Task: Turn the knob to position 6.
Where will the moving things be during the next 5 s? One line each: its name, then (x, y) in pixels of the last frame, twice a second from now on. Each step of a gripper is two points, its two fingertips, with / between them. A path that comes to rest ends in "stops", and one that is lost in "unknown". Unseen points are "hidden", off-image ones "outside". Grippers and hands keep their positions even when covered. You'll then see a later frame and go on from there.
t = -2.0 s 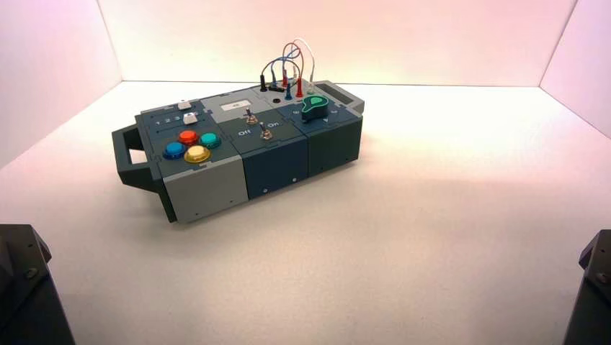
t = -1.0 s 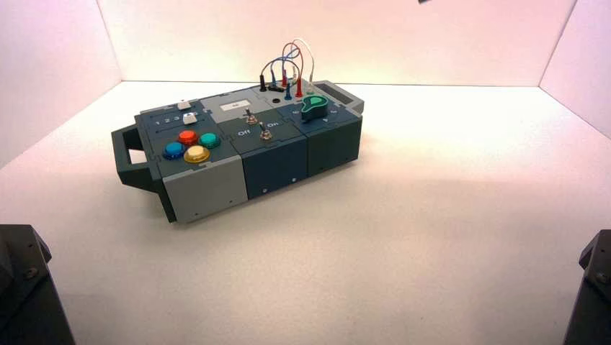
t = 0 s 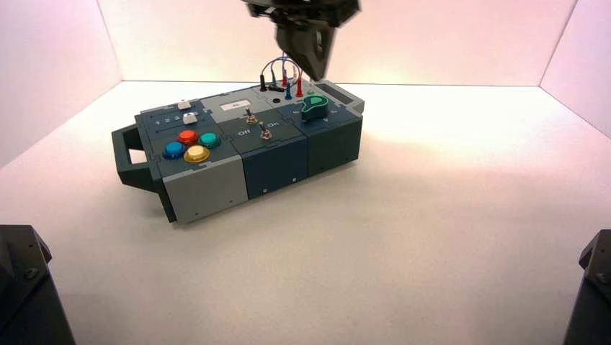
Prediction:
robot's left gripper: (311, 71)/(311, 71) (317, 95)/(317, 95) (313, 110)/(313, 110) (305, 107)/(305, 107) (310, 108)/(310, 108) (304, 107)/(304, 107) (304, 103)/(304, 103) (299, 101)/(299, 101) stops

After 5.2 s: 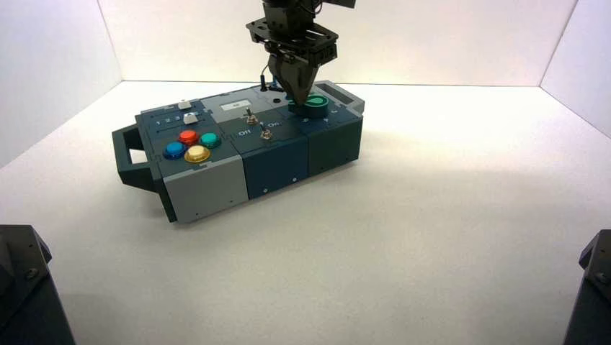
robot's left gripper: (297, 98)/(297, 98) (296, 98)/(296, 98) (293, 99)/(293, 99) (293, 90)/(293, 90) (292, 78)/(292, 78) (293, 75)/(293, 75) (285, 82)/(285, 82) (289, 87)/(289, 87) (287, 90)/(287, 90) (287, 96)/(287, 96) (290, 97)/(290, 97)

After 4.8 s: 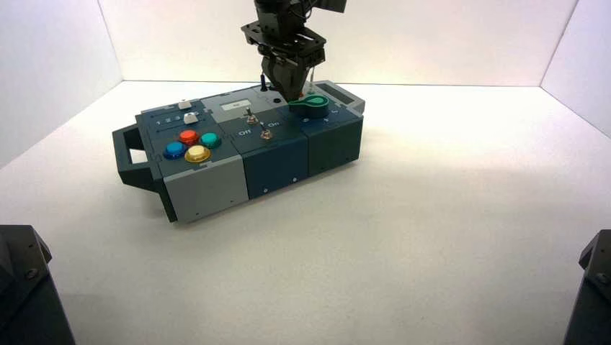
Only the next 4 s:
robot's left gripper: (290, 97)/(290, 97) (291, 90)/(291, 90) (287, 58)/(287, 58) (289, 88)/(289, 88) (286, 112)/(286, 112) (294, 108)/(294, 108) (292, 112)/(292, 112) (290, 106)/(290, 106) (288, 105)/(288, 105)

